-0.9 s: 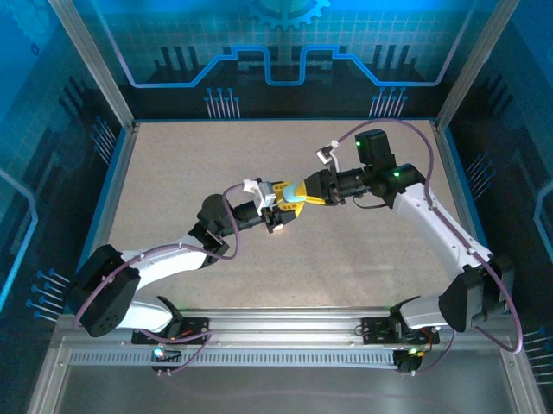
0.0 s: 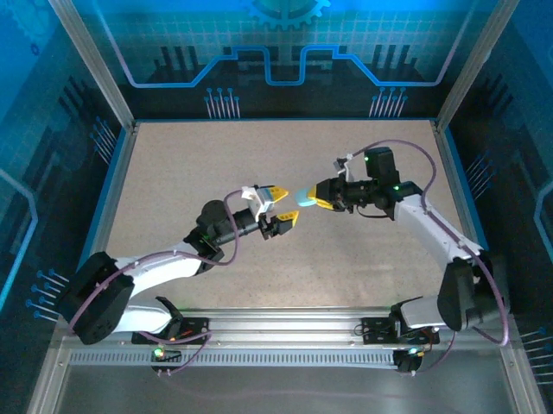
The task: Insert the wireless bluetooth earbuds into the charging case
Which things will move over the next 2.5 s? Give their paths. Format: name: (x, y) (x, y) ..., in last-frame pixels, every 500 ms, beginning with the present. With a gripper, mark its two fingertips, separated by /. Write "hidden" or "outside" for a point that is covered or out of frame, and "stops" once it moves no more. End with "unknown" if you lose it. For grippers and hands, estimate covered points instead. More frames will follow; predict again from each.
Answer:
light blue charging case: (306, 197) (303, 216) (301, 231) stops
robot's left gripper: (287, 193)/(297, 211) (265, 180)/(283, 199) (255, 179)/(277, 196) (189, 182)/(222, 185) (175, 198)/(205, 197) (175, 192)/(204, 190)
robot's right gripper: (310, 196)/(313, 199) (303, 225)/(307, 228) (302, 228)/(312, 234) (351, 190)/(379, 192) (355, 200)/(380, 194) (354, 198)/(382, 193)

